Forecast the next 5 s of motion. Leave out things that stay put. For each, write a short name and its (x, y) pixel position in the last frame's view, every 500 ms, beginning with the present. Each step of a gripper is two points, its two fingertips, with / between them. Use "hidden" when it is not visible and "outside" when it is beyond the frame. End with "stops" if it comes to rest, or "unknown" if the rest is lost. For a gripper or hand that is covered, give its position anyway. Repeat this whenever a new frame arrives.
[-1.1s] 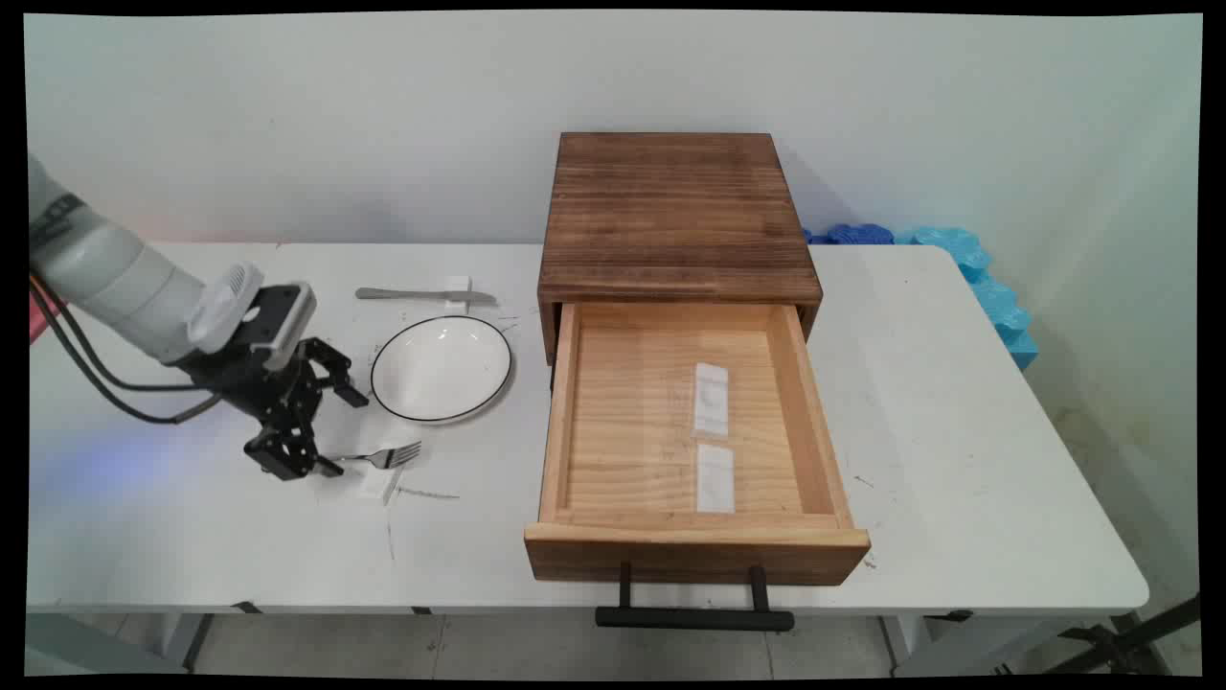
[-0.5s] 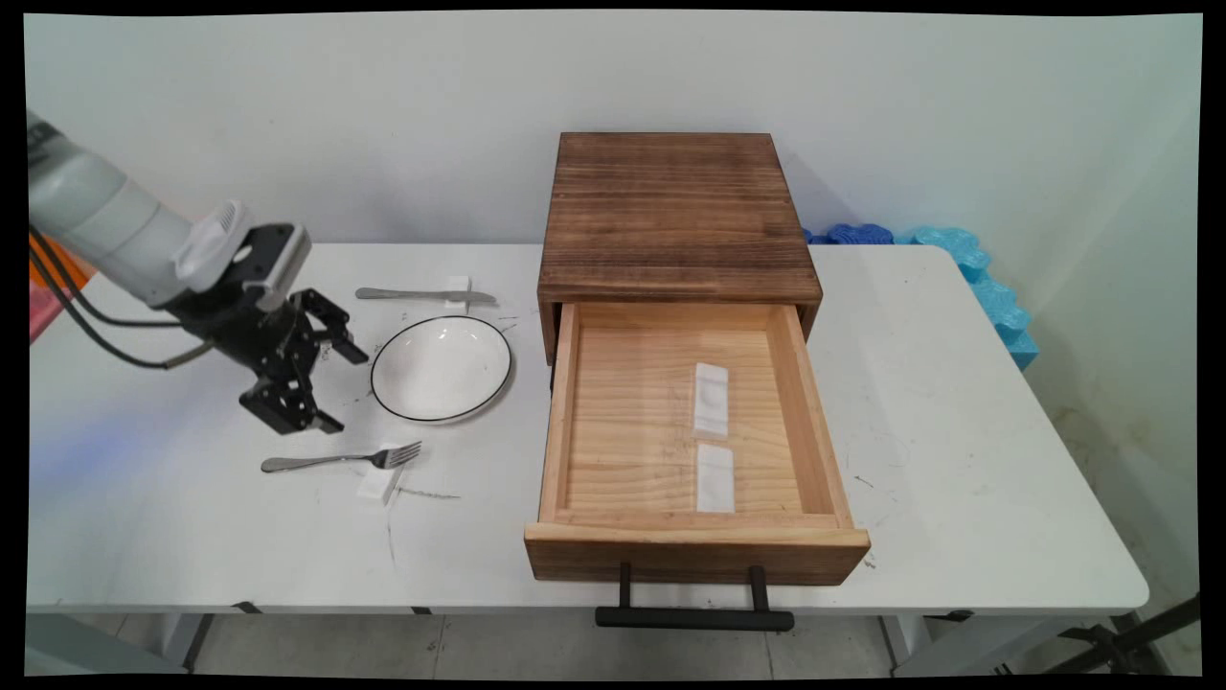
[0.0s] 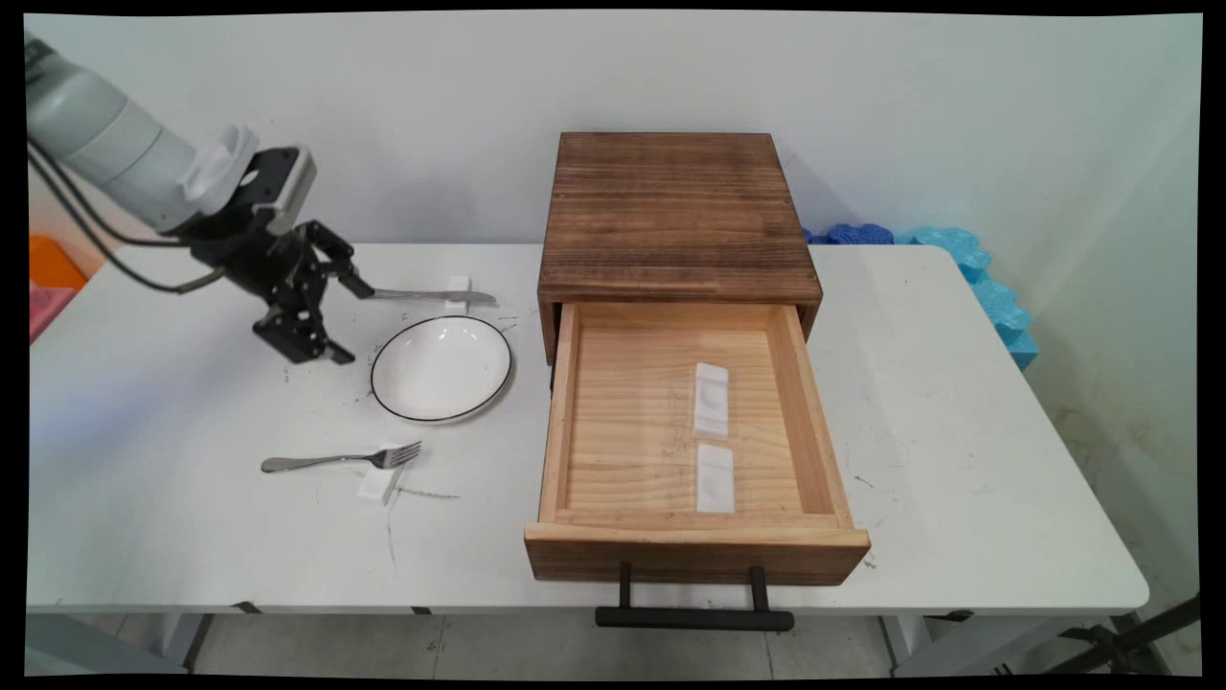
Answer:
black robot gripper: (351, 360)/(370, 293) (366, 336)/(383, 275) (382, 311)/(397, 256) (398, 299)/(413, 248) (410, 307)/(428, 260) (412, 310)/(432, 264) (413, 313)/(436, 268) (418, 312)/(437, 278) (425, 306)/(434, 293) (422, 299)/(429, 287) (419, 292)/(424, 282)

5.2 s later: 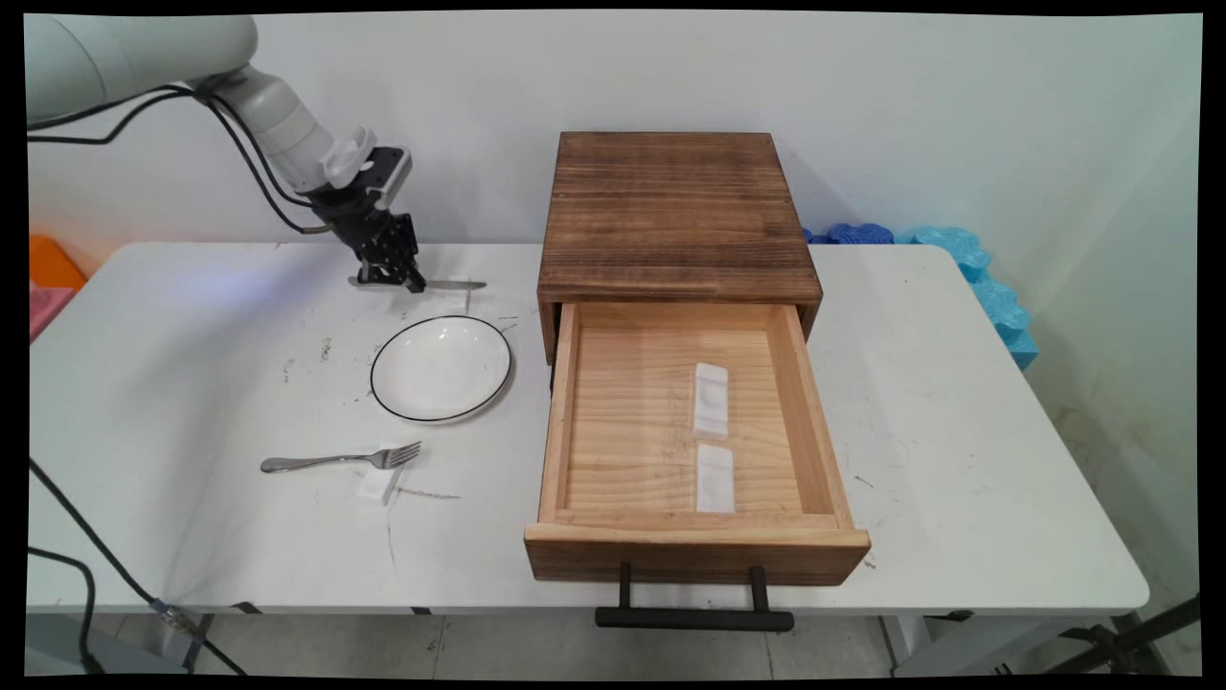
silver table knife: (418, 282) (408, 271) (404, 257) (427, 262) (450, 266) (521, 288) (591, 309) (651, 329) (668, 344) (683, 362) (683, 382)
black robot gripper: (418, 289)/(421, 280) (408, 279)/(414, 269) (406, 264)/(412, 255) (431, 270)/(438, 260) (456, 276)/(464, 264) (522, 297)/(529, 285) (587, 318)/(594, 306) (643, 339)/(649, 325) (659, 356)/(665, 343) (673, 375)/(679, 361) (677, 390)/(683, 378)

